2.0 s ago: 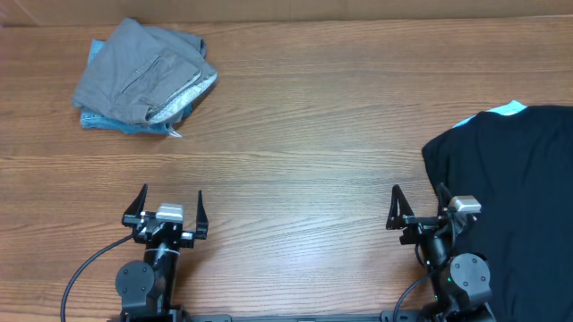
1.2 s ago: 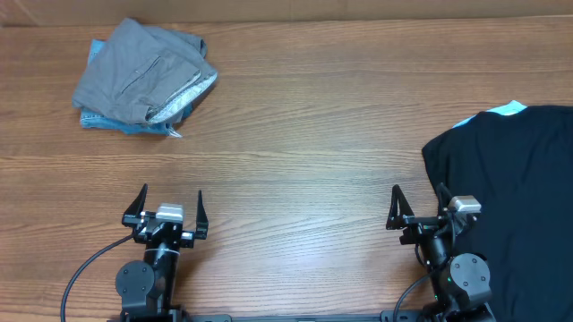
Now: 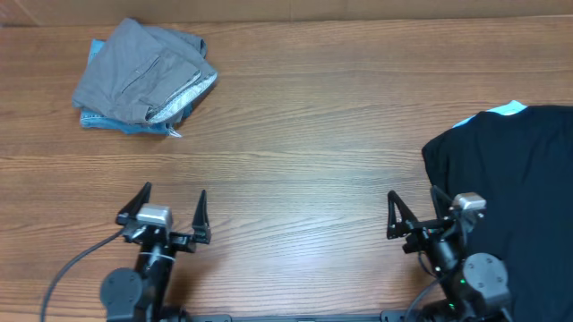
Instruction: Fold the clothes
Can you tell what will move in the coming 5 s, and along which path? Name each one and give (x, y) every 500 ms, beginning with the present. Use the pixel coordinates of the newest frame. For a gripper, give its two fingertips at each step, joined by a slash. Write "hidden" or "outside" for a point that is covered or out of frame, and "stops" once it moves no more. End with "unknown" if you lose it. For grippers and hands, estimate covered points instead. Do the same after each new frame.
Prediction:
black t-shirt: (521, 211) (521, 211) (521, 211) (521, 211) (521, 211) (522, 209) (530, 201) (412, 181) (394, 186) stops
robot's left gripper: (151, 185)/(201, 190) (140, 138)/(193, 141) (166, 139)/(211, 139) (174, 149)/(216, 144) (176, 153)/(217, 147) (176, 154)/(217, 148) (173, 149)/(215, 145) (106, 105)/(168, 104) (147, 93)/(204, 103) (257, 112)/(287, 125) (287, 127)/(304, 137)
robot's right gripper: (388, 195)/(429, 190) (389, 149)/(436, 157) (411, 134)/(450, 154) (443, 148)/(463, 162) (446, 159)/(459, 169) (463, 152)/(463, 152) (467, 91)/(467, 91) (256, 166)/(284, 145) (346, 98)/(384, 94) (400, 112)/(438, 117) (390, 120)/(427, 126)

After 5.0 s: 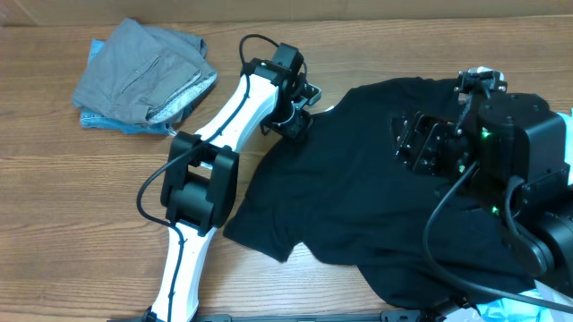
black t-shirt: (394, 186) (394, 186) (391, 186) (391, 186) (390, 187) (389, 188) (313, 177) (288, 174) (286, 175) (286, 175) (267, 164)
robot's left gripper: (287, 127)/(304, 137) (289, 134)/(289, 134) (177, 101)/(185, 100) (248, 94)/(273, 100) (282, 124)/(295, 128) (275, 135)/(275, 135) (163, 108)/(184, 105) (187, 94)/(198, 94) (281, 90)/(286, 92) (286, 103)/(286, 104) (213, 83)/(214, 83)
robot's right gripper: (390, 120)/(427, 126) (391, 120)/(427, 126) (393, 122)/(429, 128) (393, 123)/(429, 130) (394, 128)/(430, 134) (399, 130)/(436, 137) (403, 134)/(443, 142) (440, 130)/(468, 147) (419, 131)/(448, 146) (433, 137)/(468, 154) (412, 145)/(440, 161)

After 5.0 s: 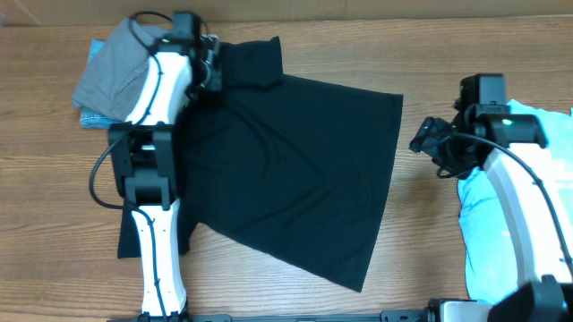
black t-shirt: (267, 164) (267, 164) (271, 163) (283, 161) (297, 161) (303, 161) stops
robot's left gripper: (213, 83)/(214, 83) (214, 31)/(233, 31) (180, 41)/(206, 43) (169, 56)/(196, 59) (145, 70)/(170, 69) (107, 132)/(135, 124) (158, 206)/(177, 200) (167, 251)/(190, 236) (178, 256)/(190, 247) (188, 245)/(188, 245) (182, 224)/(182, 224)
robot's right gripper: (412, 145)/(440, 161) (384, 170)/(403, 182) (380, 177)/(385, 179) (431, 176)/(434, 178) (438, 149)/(459, 165) (438, 174)/(465, 195) (417, 192)/(442, 214) (416, 190)/(441, 213) (416, 189)/(442, 214) (415, 191)/(441, 217) (407, 240)/(420, 257)

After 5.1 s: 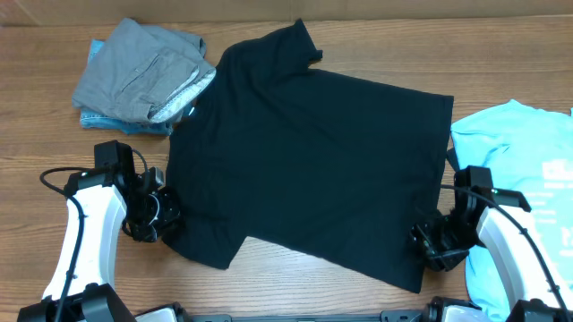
black t-shirt: (303, 160) (303, 160) (303, 160) (303, 160) (303, 161) (304, 156) (311, 146) (316, 138) stops
robot's left gripper: (182, 223)/(182, 223) (181, 221)/(182, 221) (181, 220)/(181, 220) (181, 221)/(182, 220) (181, 221)/(181, 221) (174, 207)/(174, 207) (183, 163)/(183, 163) (197, 139)/(197, 139) (199, 129)/(199, 129) (187, 145)/(209, 138) (204, 155)/(216, 155)
robot's right gripper: (406, 245)/(419, 261) (401, 278)/(412, 295) (399, 278)/(410, 295) (395, 278)/(404, 293) (402, 287)/(402, 287) (403, 266)/(403, 266) (403, 231)/(403, 231) (411, 202)/(412, 202) (424, 195)/(424, 195) (425, 177)/(432, 193) (436, 163)/(449, 176)

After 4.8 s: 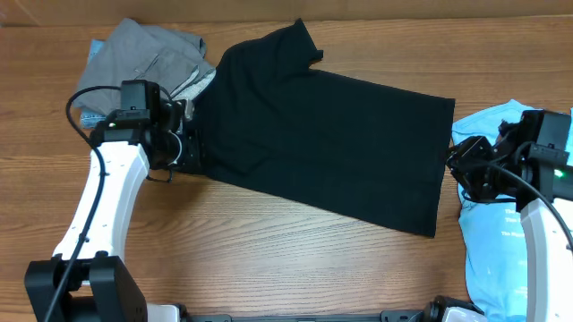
robot's left gripper: (194, 155)/(207, 152) (235, 164)/(253, 169) (241, 158)/(248, 161) (235, 164)/(252, 171) (244, 167)/(248, 169) (252, 132)/(252, 132) (253, 115)/(270, 123) (220, 124)/(233, 128) (208, 130)/(225, 132) (221, 137)/(221, 137) (211, 124)/(223, 125)
robot's right gripper: (440, 156)/(452, 171) (416, 168)/(430, 178) stops

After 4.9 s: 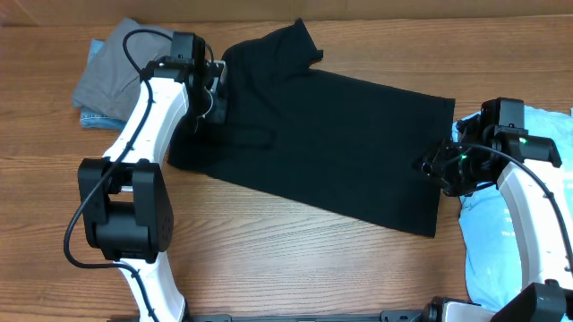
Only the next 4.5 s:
robot's left gripper: (213, 117)/(222, 117) (208, 146)/(228, 146) (218, 137)/(218, 137) (204, 135)/(220, 135) (215, 136)/(215, 136) (215, 109)/(215, 109) (213, 112)/(222, 112) (202, 111)/(224, 111) (214, 114)/(214, 114) (218, 86)/(229, 87)

